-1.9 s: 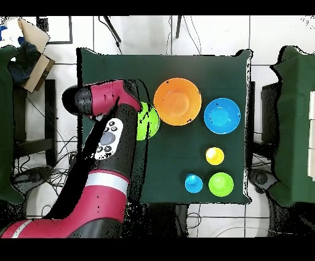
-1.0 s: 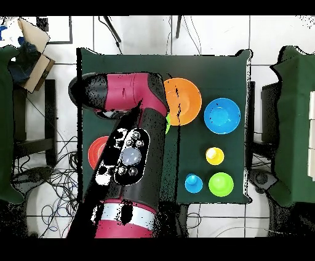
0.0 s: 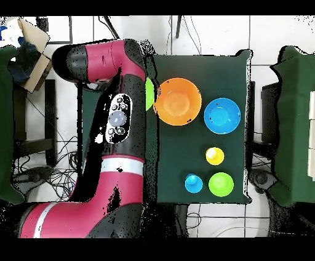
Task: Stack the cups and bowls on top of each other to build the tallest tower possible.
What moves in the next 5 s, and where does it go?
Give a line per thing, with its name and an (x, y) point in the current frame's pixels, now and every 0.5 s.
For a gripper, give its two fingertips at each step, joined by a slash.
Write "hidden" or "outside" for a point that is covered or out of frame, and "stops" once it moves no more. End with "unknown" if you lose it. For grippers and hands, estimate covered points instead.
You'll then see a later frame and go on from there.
large green bowl: (133, 94) (127, 99) (118, 103) (108, 105) (104, 108) (104, 109) (106, 108) (107, 107) (108, 108) (108, 107) (118, 99)
gripper: (124, 80)/(124, 80) (117, 89)/(117, 89) (106, 93)/(106, 93) (97, 95)/(97, 95) (92, 98)/(92, 98) (94, 99)/(94, 99) (100, 95)/(100, 95) (100, 95)/(100, 95) (100, 96)/(100, 96) (103, 92)/(103, 92) (109, 87)/(109, 87)

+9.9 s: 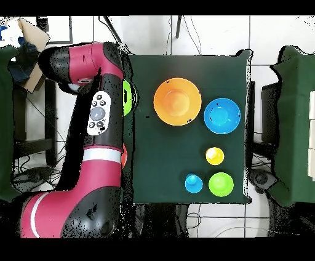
large green bowl: (115, 98) (115, 97) (117, 98) (118, 98) (118, 99) (117, 99) (114, 102) (112, 105) (115, 107) (122, 107) (121, 106)
gripper: (104, 84)/(112, 90) (103, 81)/(110, 88) (102, 81)/(109, 88) (100, 87)/(108, 94) (99, 93)/(107, 100) (94, 92)/(102, 99) (87, 93)/(95, 100) (86, 94)/(94, 100) (86, 91)/(95, 98) (93, 89)/(101, 95) (101, 88)/(110, 94)

